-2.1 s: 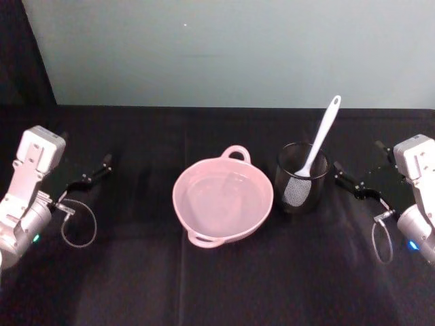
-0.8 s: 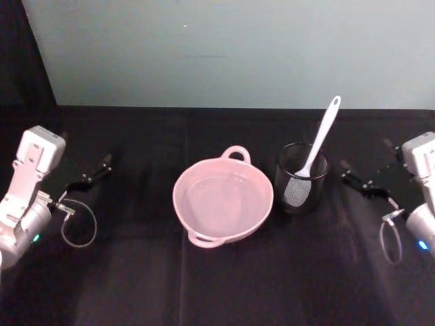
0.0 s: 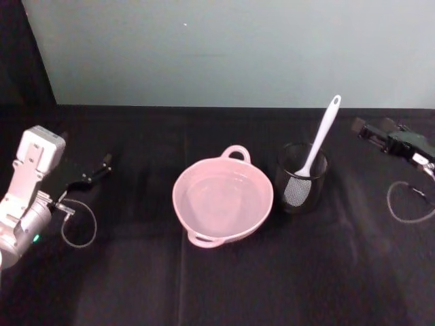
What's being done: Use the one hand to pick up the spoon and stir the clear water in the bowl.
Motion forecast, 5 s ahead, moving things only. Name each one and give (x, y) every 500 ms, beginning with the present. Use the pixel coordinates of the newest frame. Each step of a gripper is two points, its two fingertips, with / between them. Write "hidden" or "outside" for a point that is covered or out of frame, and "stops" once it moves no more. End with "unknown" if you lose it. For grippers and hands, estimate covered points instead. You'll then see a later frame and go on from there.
white spatula spoon: (314, 153) (314, 153) (314, 153) (314, 153) (314, 153) (314, 151) (322, 128) (316, 90) (280, 86) (242, 127) (220, 158)
robot's right gripper: (355, 125)/(383, 124) (331, 112)/(353, 117) (320, 106)/(342, 111) (321, 106)/(341, 111) (327, 107)/(336, 109) (332, 109)/(335, 109) (338, 80)/(341, 80) (339, 27)/(343, 25) (271, 27)/(274, 24) (233, 87)/(235, 82) (216, 122)/(218, 117)

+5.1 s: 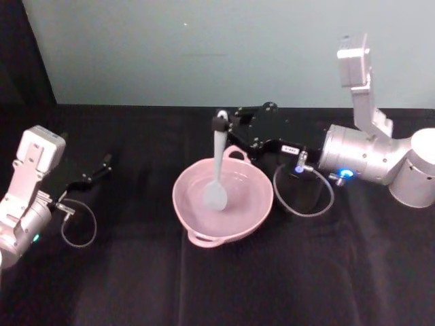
white spatula spoon: (218, 162) (203, 153) (220, 141) (215, 143) (209, 146) (203, 149) (223, 149) (221, 168) (207, 161) (217, 153) (237, 150)
robot's right gripper: (213, 124)/(215, 119) (197, 114)/(199, 110) (213, 103)/(217, 99) (224, 121)/(227, 116) (204, 131)/(206, 127) (192, 113)/(195, 109) (217, 107)/(220, 102) (218, 136)/(221, 131) (197, 127)/(200, 122) (210, 108)/(214, 104) (232, 114)/(235, 109)

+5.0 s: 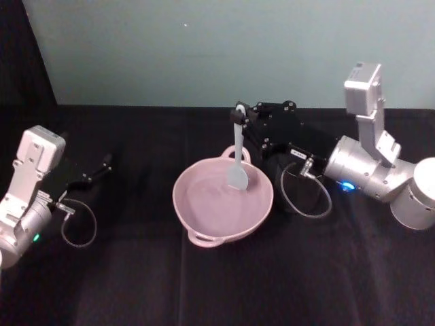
white spatula spoon: (239, 149) (216, 166) (213, 146) (235, 144) (228, 161) (220, 166) (234, 141) (239, 143) (238, 162) (222, 170) (220, 153)
robot's right gripper: (232, 115)/(236, 110) (212, 136)/(215, 131) (204, 109)/(208, 104) (232, 103)/(236, 98) (229, 131)/(233, 126) (203, 134)/(207, 129) (224, 100)/(228, 95) (243, 102)/(246, 97) (243, 124)/(247, 119) (219, 134)/(223, 129) (213, 116)/(218, 112)

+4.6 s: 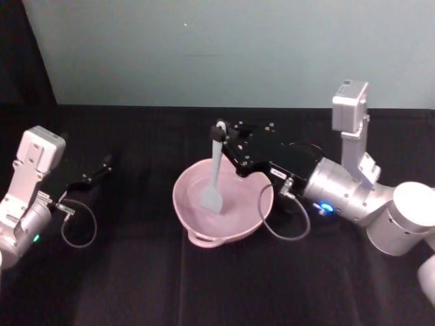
white spatula spoon: (215, 170) (222, 148) (244, 146) (230, 151) (216, 156) (223, 162) (234, 169) (218, 172) (228, 157) (239, 143) (255, 129)
robot's right gripper: (212, 131)/(216, 127) (219, 110)/(224, 106) (243, 112)/(247, 108) (229, 133)/(233, 129) (208, 124)/(212, 120) (231, 113)/(236, 109) (238, 129)/(242, 125) (213, 138)/(217, 133) (219, 118)/(223, 114) (238, 102)/(242, 98) (252, 88)/(256, 84)

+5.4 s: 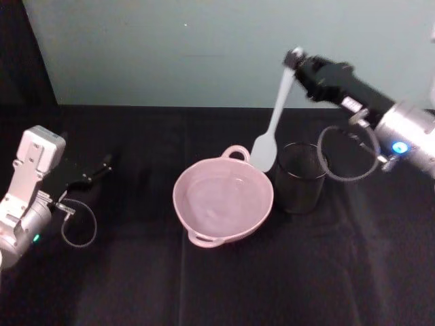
white spatula spoon: (279, 113) (305, 117) (325, 123) (321, 137) (317, 151) (318, 153) stops
robot's right gripper: (287, 59)/(291, 57) (341, 46)/(344, 45) (342, 72)/(345, 72) (339, 95)/(342, 94) (335, 102)/(338, 102) (335, 105)/(337, 105) (328, 103)/(339, 103) (323, 103)/(344, 104) (331, 119)/(362, 107) (370, 137)/(410, 122) (381, 140)/(423, 127)

